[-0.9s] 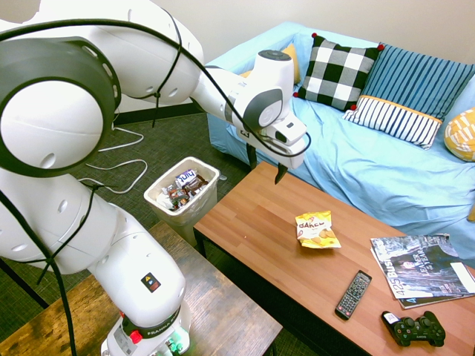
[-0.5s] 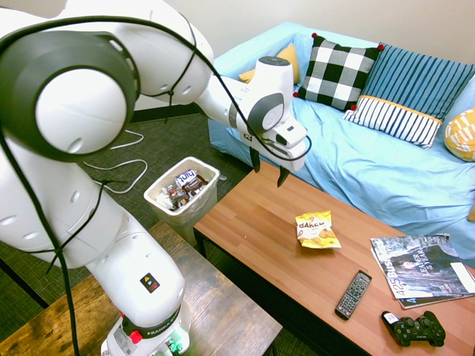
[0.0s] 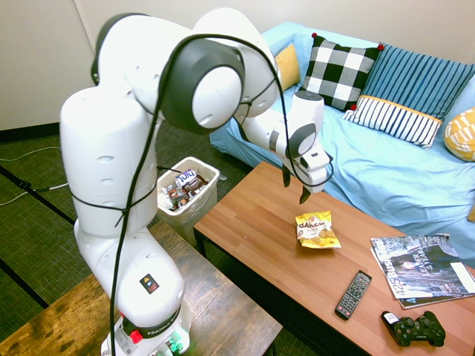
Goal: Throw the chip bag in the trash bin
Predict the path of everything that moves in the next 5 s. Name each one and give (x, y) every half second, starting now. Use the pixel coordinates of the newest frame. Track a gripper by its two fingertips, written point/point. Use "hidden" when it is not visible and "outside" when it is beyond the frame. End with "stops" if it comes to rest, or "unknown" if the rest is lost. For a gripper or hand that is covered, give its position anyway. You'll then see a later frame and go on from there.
yellow chip bag: (317, 231) (317, 231) (317, 231) (318, 232) (319, 235) (321, 237) (312, 219) (278, 192) (225, 170) (195, 161) (190, 166)
gripper: (301, 199)/(288, 184) (312, 218)/(301, 203) (318, 228)/(308, 213) (318, 233)/(308, 218) (315, 232)/(309, 222) (313, 231)/(310, 226) (314, 218)/(314, 218) (272, 167)/(272, 167) (218, 145)/(218, 145) (182, 157)/(182, 157) (176, 163)/(176, 163)

